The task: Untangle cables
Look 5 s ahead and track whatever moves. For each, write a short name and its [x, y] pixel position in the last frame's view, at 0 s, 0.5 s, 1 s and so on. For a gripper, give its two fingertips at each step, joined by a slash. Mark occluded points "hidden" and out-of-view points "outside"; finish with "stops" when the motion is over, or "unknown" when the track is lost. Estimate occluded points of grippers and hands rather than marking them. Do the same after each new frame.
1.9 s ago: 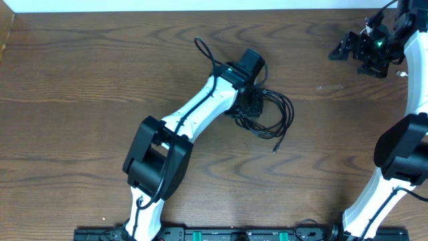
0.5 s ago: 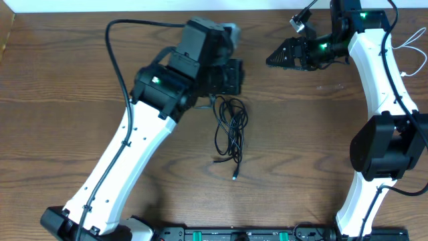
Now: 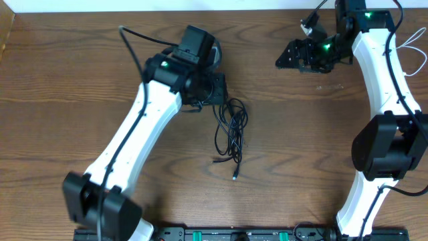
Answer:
black cable with small plug: [230, 129] [229, 129] [227, 118] [225, 103] [223, 89] [224, 86] [228, 84] [226, 74] [204, 93] [196, 104] [203, 93]
black cable with USB plug: [232, 131] [231, 132] [229, 120] [227, 105] [224, 90] [225, 87] [242, 84] [279, 73] [241, 94] [224, 111] [228, 108]
robot's left gripper: [212, 96]/[226, 95] [212, 108]/[224, 107] [226, 92]/[227, 92] [228, 65]/[229, 65] [221, 64]/[222, 64] [220, 64]/[221, 64] [213, 72]/[214, 72] [154, 69]/[155, 68] [124, 72]/[125, 72] [128, 73]/[129, 72] [156, 39]/[157, 38]
robot's right gripper: [277, 64]/[298, 68] [277, 68]/[300, 71] [266, 72]/[288, 74] [241, 64]/[258, 68] [243, 60]/[261, 66] [223, 71]/[242, 73] [252, 74]/[256, 75] [309, 69]/[311, 70] [320, 67]/[335, 73] [316, 67]/[332, 73] [258, 80]/[274, 82]

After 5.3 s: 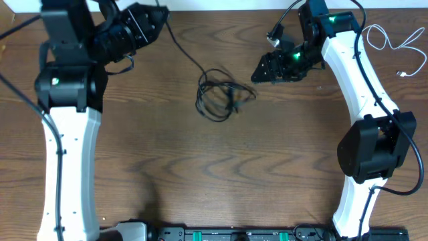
black cable with small plug: [203, 77] [184, 75] [178, 80] [177, 80] [175, 80] [171, 81] [180, 78] [197, 72] [214, 66] [222, 79] [215, 85]
black cable with USB plug: [223, 95] [184, 94] [173, 97] [173, 99] [170, 98] [168, 99] [191, 93] [230, 82] [269, 71] [307, 79] [324, 81]
robot's left gripper: [166, 10]/[166, 9] outside outside outside outside outside outside [114, 31]/[115, 30] [76, 61]/[77, 60] [55, 72]/[56, 70] [35, 81]/[36, 80]
robot's right gripper: [253, 79]/[269, 80] [232, 81]/[247, 78] [204, 88]/[222, 86] [195, 99]/[213, 98] [187, 100]/[202, 99] [177, 104]/[193, 104] [190, 112]/[190, 112] [226, 93]/[226, 93] [291, 68]/[291, 68] [350, 64]/[350, 64] [390, 72]/[390, 72]

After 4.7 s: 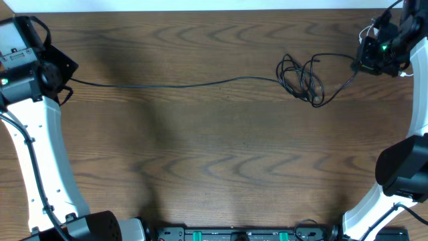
black cable with small plug: [221, 82] [211, 87] [204, 96] [177, 132] [191, 132] [198, 131] [201, 130] [203, 129] [204, 127] [211, 108] [207, 94]
black cable with USB plug: [314, 80] [331, 82] [318, 92] [235, 129] [237, 129] [237, 129] [237, 128] [237, 128] [237, 127] [235, 104] [231, 86]
robot's left gripper: [54, 72]/[55, 71] [27, 92]/[28, 91] [23, 101]/[24, 100] [25, 99]/[26, 98] [91, 70]/[93, 68] [157, 76]/[182, 74] [195, 95]/[215, 100] [203, 109]/[219, 113] [213, 110]/[214, 111] [223, 79]/[224, 79] [224, 50]/[225, 50]
robot's right gripper: [354, 66]/[354, 66] [417, 80]/[417, 80] [424, 82]/[424, 82] outside [346, 72]/[349, 73] [324, 75]/[334, 78] [324, 75]/[335, 78] [323, 75]/[336, 78] [319, 75]/[332, 78] [271, 67]/[284, 67] [245, 76]/[259, 75]

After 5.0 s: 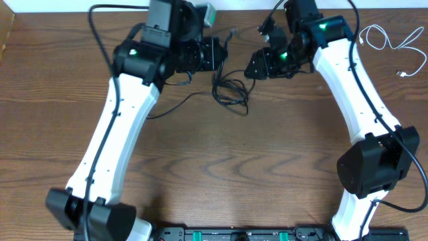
black cable with small plug: [207, 94] [197, 94] [190, 102] [189, 114] [191, 124] [191, 127] [191, 127] [191, 127] [191, 126] [217, 100] [227, 102]
black cable with USB plug: [231, 86] [219, 84] [216, 91] [214, 108] [213, 126] [210, 131] [208, 132] [209, 131] [207, 129] [239, 97] [249, 107]
robot's left gripper: [224, 50]/[225, 50] [232, 15]/[233, 14] [217, 12]/[218, 12] [199, 56]/[200, 56] [176, 97]/[178, 97] [158, 117]/[175, 110] [139, 105]/[156, 95] [135, 102]/[152, 92] [137, 101]/[152, 93] [176, 85]/[188, 82] [216, 74]/[226, 75]
robot's right gripper: [245, 76]/[259, 75] [230, 88]/[244, 88] [234, 89]/[245, 90] [241, 87]/[253, 90] [225, 104]/[240, 103] [224, 110]/[236, 104] [209, 130]/[220, 121] [215, 127]/[226, 120] [221, 122]/[221, 122] [256, 73]/[256, 73] [257, 81]/[257, 81]

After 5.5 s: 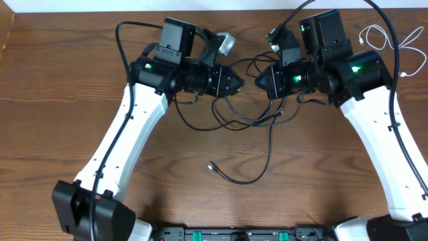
black cable with small plug: [237, 104] [246, 99] [292, 120] [278, 118] [244, 106] [241, 109] [242, 110] [235, 117] [235, 127] stops
black cable with USB plug: [259, 117] [269, 110] [321, 120] [312, 114] [259, 98] [256, 99] [257, 100] [255, 97] [266, 120] stops
robot's left gripper: [238, 81]/[239, 81] [196, 72]/[197, 72] [166, 74]/[167, 73] [176, 74]/[177, 74] [205, 70]/[209, 70] [218, 67]/[228, 68] [237, 74]/[238, 74] [196, 31]/[197, 31] [168, 28]/[169, 28] [189, 62]/[194, 60] [194, 83]/[200, 82]
robot's right gripper: [258, 83]/[258, 83] [296, 89]/[296, 89] [353, 104]/[353, 104] [300, 95]/[300, 95] [268, 62]/[268, 62] [271, 62]/[271, 62] [272, 64]/[272, 64] [281, 91]/[281, 91] [278, 115]/[278, 115] [255, 99]/[267, 99] [265, 103]/[288, 106]

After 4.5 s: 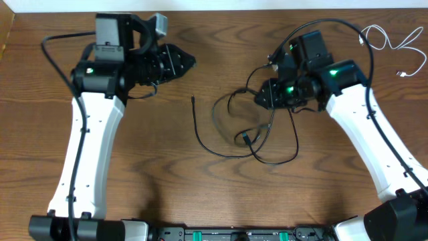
black cable with small plug: [234, 126] [235, 126] [235, 126] [235, 126] [235, 126] [235, 126] [234, 130] [231, 134] [237, 136] [246, 137] [251, 137]
black cable with USB plug: [264, 119] [264, 118] [263, 118] [263, 118] [263, 118] [263, 118] [261, 121] [254, 122] [265, 119] [280, 116] [289, 114]
robot's left gripper: [189, 62]/[194, 60] [194, 83]/[200, 82] [216, 116]/[221, 115] [232, 125]/[240, 124] [250, 142]/[258, 143] [255, 141]/[256, 141] [242, 89]/[243, 89] [225, 74]/[227, 74] [230, 72]/[231, 72] [210, 64]/[211, 63] [128, 64]/[129, 63]
robot's right gripper: [255, 99]/[267, 99] [265, 103]/[288, 106] [279, 100]/[302, 105] [279, 100]/[302, 105] [279, 101]/[303, 105] [279, 101]/[303, 105] [276, 101]/[299, 104] [243, 102]/[263, 100] [224, 105]/[241, 103] [237, 111]/[237, 111] [288, 107]/[288, 107]

